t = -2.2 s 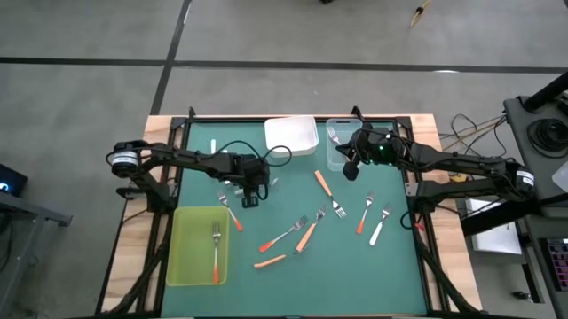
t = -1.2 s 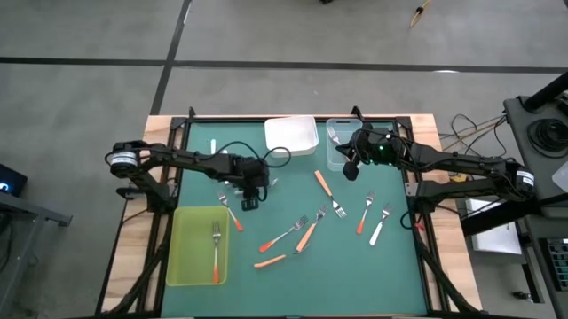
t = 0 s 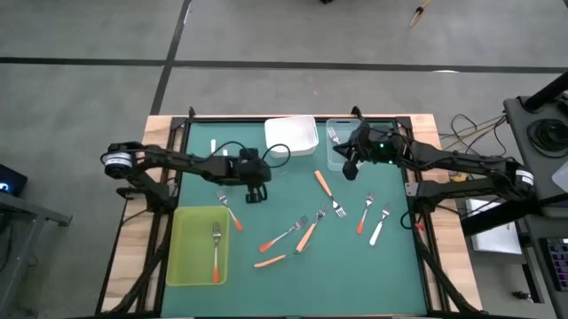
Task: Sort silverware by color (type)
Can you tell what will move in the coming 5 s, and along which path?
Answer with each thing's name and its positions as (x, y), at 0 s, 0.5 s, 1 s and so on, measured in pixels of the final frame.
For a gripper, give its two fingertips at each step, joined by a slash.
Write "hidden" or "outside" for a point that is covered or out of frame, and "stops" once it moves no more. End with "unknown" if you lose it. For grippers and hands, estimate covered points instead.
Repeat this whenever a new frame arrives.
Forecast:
white-handled fork: (264, 175) (276, 163) (288, 151) (296, 143) (298, 143) (299, 143) (300, 143) (304, 150) (305, 165) stops
robot's left gripper: (264, 175)/(264, 176) (286, 141)/(287, 142) (295, 143)/(295, 144) (299, 140)/(299, 141) (297, 140)/(297, 141) (297, 138)/(297, 140) (297, 136)/(297, 143) (290, 137)/(289, 148) (290, 148)/(288, 159) (294, 153)/(292, 165) (309, 161)/(306, 172)
robot's right gripper: (332, 149)/(332, 149) (320, 142)/(320, 141) (321, 146)/(321, 137) (314, 151)/(314, 143) (311, 148)/(311, 141) (311, 145)/(311, 145) (313, 146)/(313, 146) (319, 153)/(319, 153) (320, 173)/(320, 173) (319, 174)/(319, 174) (323, 177)/(323, 177)

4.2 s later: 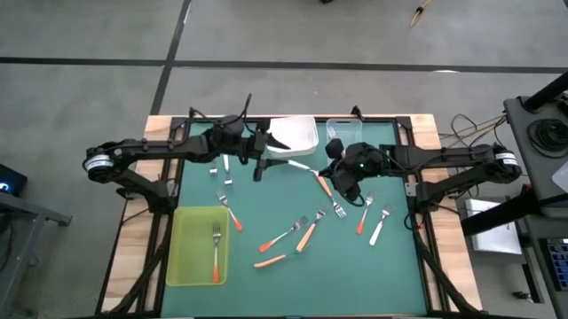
white-handled fork: (306, 167) (307, 168) (307, 169) (307, 169) (307, 169) (307, 167) (303, 147) (298, 127) (293, 123) stops
robot's left gripper: (290, 149)/(288, 161) (302, 157)/(300, 167) (309, 164)/(305, 175) (313, 166)/(310, 176) (313, 167)/(312, 169) (313, 167)/(312, 169) (306, 151)/(306, 153) (294, 122)/(294, 124) (292, 125)/(292, 127) (287, 123)/(287, 125) (289, 121)/(289, 123)
robot's right gripper: (320, 174)/(320, 174) (319, 174)/(319, 174) (323, 174)/(323, 174) (323, 174)/(323, 174) (324, 173)/(324, 173) (323, 173)/(321, 172) (324, 162)/(321, 158) (329, 142)/(329, 138) (343, 118)/(344, 116) stops

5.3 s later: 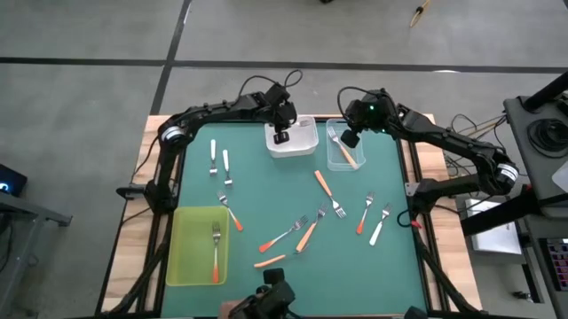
robot's left gripper: (289, 124)/(289, 126) (289, 125)/(289, 127) (289, 125)/(289, 127) (288, 124)/(289, 126) (288, 128)/(288, 130) (288, 128)/(289, 131) (288, 124)/(290, 130) (282, 132)/(284, 138) (275, 135)/(277, 140) (263, 124)/(265, 130) (258, 132)/(260, 137)
robot's right gripper: (343, 117)/(344, 116) (343, 117)/(344, 116) (343, 118)/(344, 116) (343, 119)/(344, 117) (343, 119)/(344, 117) (343, 119)/(344, 117) (344, 120)/(345, 118) (345, 124)/(346, 122) (334, 139)/(335, 138) (324, 166)/(325, 165) (322, 191)/(323, 190)

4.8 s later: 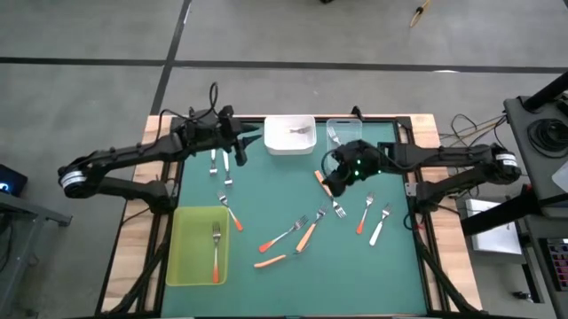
robot's right gripper: (322, 183)/(323, 182) (321, 198)/(322, 197) (325, 204)/(326, 203) (340, 206)/(342, 205) (340, 205)/(341, 204) (337, 196)/(340, 195) (336, 191)/(340, 188) (325, 184)/(331, 181) (322, 188)/(329, 184) stops

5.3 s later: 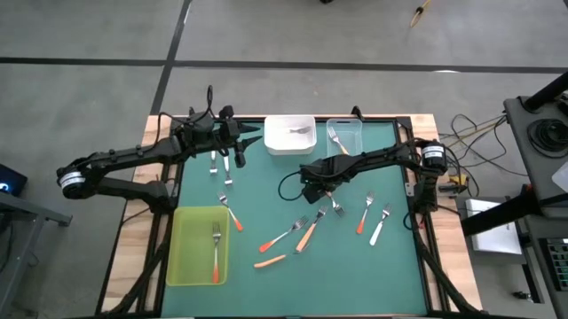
peach-handled fork: (328, 192) (328, 192) (328, 192) (328, 192) (328, 192) (325, 184) (320, 171) (320, 162) (318, 176) (334, 190) (346, 203)
robot's left gripper: (260, 129)/(261, 135) (260, 129)/(261, 135) (260, 130)/(261, 135) (260, 130)/(261, 135) (260, 130)/(261, 135) (260, 130)/(261, 135) (260, 129)/(261, 135) (260, 129)/(262, 135) (263, 140)/(264, 145) stops
robot's right gripper: (320, 189)/(326, 186) (320, 189)/(326, 186) (320, 190)/(325, 186) (320, 190)/(325, 186) (321, 189)/(324, 187) (322, 187)/(323, 186) (316, 169)/(317, 168) (311, 158)/(312, 156) (307, 175)/(308, 173) (328, 196)/(327, 194) (344, 214)/(342, 212)

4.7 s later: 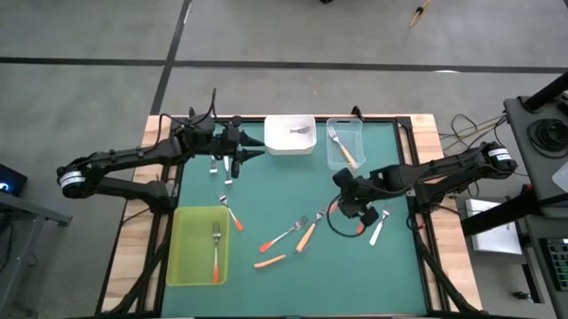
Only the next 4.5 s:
robot's left gripper: (264, 145)/(264, 151) (265, 142)/(265, 148) (265, 142)/(265, 148) (265, 142)/(265, 148) (265, 140)/(265, 146) (260, 127)/(262, 133) (259, 128)/(261, 134) (259, 130)/(261, 136) (254, 124)/(257, 130) (254, 125)/(256, 131)
robot's right gripper: (341, 203)/(340, 202) (348, 214)/(346, 212) (349, 214)/(347, 213) (350, 213)/(347, 210) (342, 204)/(337, 198) (326, 183)/(331, 182) (335, 195)/(342, 194) (343, 194)/(352, 195) stops

